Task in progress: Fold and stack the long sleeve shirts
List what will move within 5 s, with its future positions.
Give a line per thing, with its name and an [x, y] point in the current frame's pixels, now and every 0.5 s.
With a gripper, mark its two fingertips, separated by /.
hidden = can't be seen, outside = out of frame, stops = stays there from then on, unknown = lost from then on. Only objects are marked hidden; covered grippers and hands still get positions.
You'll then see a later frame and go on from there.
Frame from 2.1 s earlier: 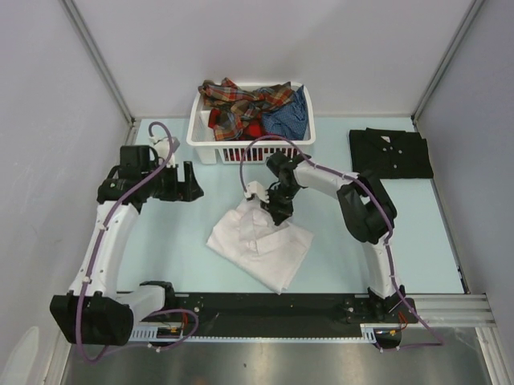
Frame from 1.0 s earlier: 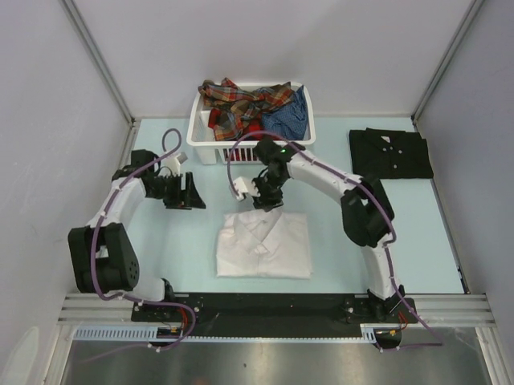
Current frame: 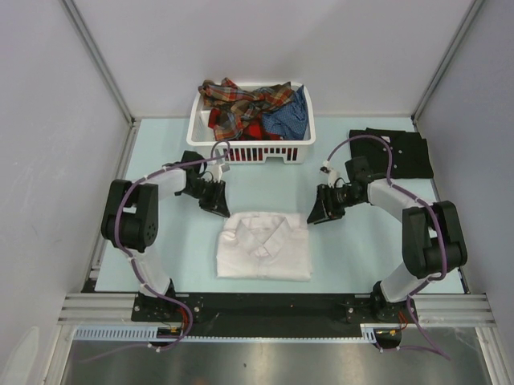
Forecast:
robot's left gripper: [228, 215]/[229, 215] [219, 206]/[227, 206] [219, 223]/[227, 224] [221, 226]/[228, 227] [224, 226]/[226, 227] [224, 219]/[224, 219] [225, 213]/[225, 213] [255, 190]/[261, 200] [303, 206]/[303, 219] [305, 221]/[304, 227] [304, 223]/[304, 224]
robot's right gripper: [308, 221]/[313, 222] [307, 226]/[313, 227] [304, 230]/[311, 231] [303, 235]/[309, 236] [306, 234]/[306, 234] [307, 226]/[307, 226] [306, 220]/[308, 220] [316, 237]/[318, 238] [311, 240]/[312, 241] [309, 241]/[310, 243] [308, 246]/[311, 249]

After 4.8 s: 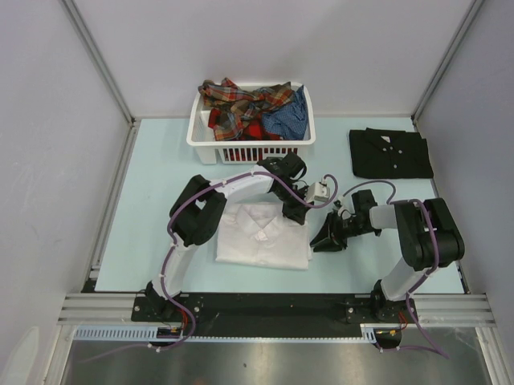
robot's left gripper: [304, 223]/[304, 224] [302, 226]/[302, 227] [300, 227]/[300, 228] [303, 219]/[303, 219] [303, 209]/[303, 209] [288, 199]/[292, 208] [245, 252]/[251, 251] [237, 256]/[245, 245] [236, 226]/[244, 222] [246, 222]/[255, 215] [257, 210]/[262, 223]
robot's right gripper: [309, 245]/[313, 249] [312, 245]/[316, 249] [310, 253]/[312, 256] [308, 256]/[308, 256] [307, 260]/[307, 260] [308, 248]/[317, 255] [282, 242]/[291, 247] [277, 249]/[285, 258] [285, 225]/[294, 234] [272, 219]/[282, 230] [296, 208]/[307, 217]

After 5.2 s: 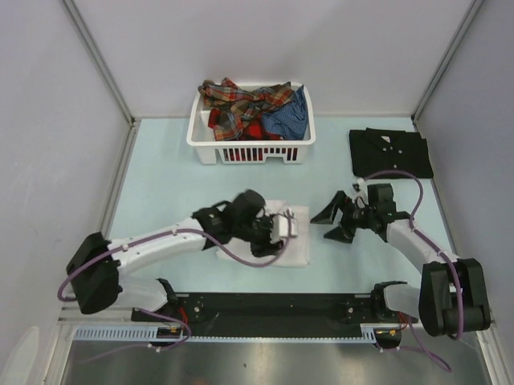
white long sleeve shirt: [263, 233] [263, 233] [263, 232] [263, 228] [284, 219] [318, 206] [340, 181] [354, 150] [367, 136] [371, 134] [378, 144]
robot's left gripper: [279, 239]/[280, 252] [294, 259]/[292, 272] [294, 255]/[294, 255] [295, 249]/[295, 249] [295, 238]/[297, 252] [265, 198]/[274, 225] [255, 200]/[266, 224] [245, 200]/[257, 224] [240, 203]/[253, 225] [237, 205]/[250, 227] [237, 206]/[249, 228]
robot's right gripper: [311, 221]/[323, 235] [321, 235]/[334, 256] [309, 234]/[321, 253] [295, 230]/[304, 248] [295, 227]/[295, 227] [346, 197]/[346, 197] [368, 165]/[368, 165] [371, 135]/[371, 135] [381, 119]/[381, 119] [389, 113]/[389, 113] [401, 125]/[401, 125]

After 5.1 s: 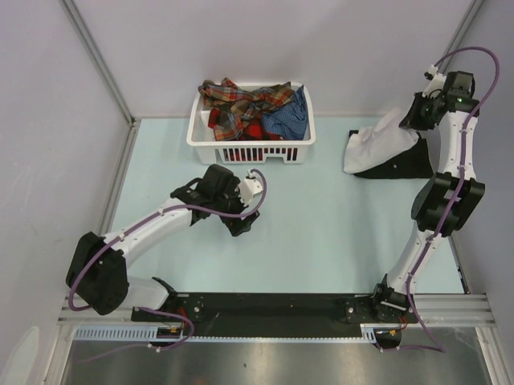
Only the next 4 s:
white long sleeve shirt: [379, 145] [388, 147] [392, 149] [395, 151] stops
robot's left gripper: [237, 206]/[249, 228] [239, 202]/[251, 224] [235, 203]/[248, 225] [232, 205]/[244, 226] [228, 199]/[242, 218] [225, 198]/[240, 216] [224, 199]/[238, 216] [223, 198]/[238, 216] [219, 196]/[235, 213]
robot's right gripper: [402, 126]/[402, 126] [414, 132]/[414, 132] [419, 138]/[419, 138] [420, 148]/[434, 146] [399, 118]/[415, 115] [371, 126]/[382, 123] [374, 131]/[375, 131] [381, 122]/[381, 122] [369, 125]/[389, 122]

